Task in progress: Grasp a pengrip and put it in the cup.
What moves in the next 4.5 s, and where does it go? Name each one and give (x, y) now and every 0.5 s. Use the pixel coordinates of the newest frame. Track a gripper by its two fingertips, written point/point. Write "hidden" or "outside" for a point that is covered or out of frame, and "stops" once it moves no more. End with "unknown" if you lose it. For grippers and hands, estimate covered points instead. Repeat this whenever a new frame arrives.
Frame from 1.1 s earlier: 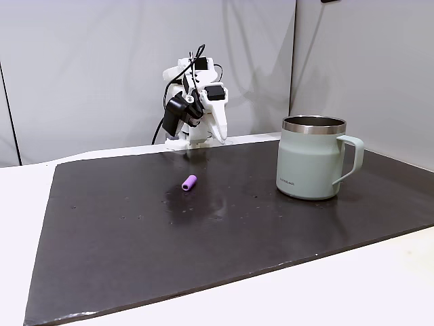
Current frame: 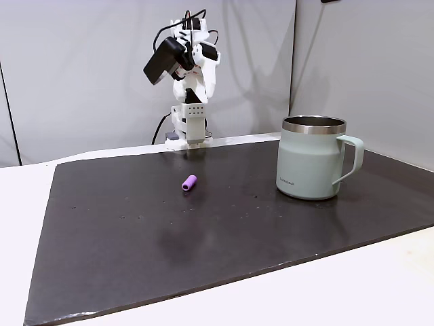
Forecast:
purple pen grip: (189, 183) (189, 183) (189, 183) (189, 183) (189, 183) (189, 183) hidden (212, 129) (270, 93) (305, 89)
white robot gripper: (205, 103)/(210, 98) (194, 117)/(208, 115) (183, 131)/(205, 131) (172, 145)/(203, 148) (175, 167)/(206, 172) (178, 185)/(205, 189) (179, 178)/(191, 180) (204, 128)/(217, 132) (262, 95)/(275, 94) (297, 93)/(311, 89)

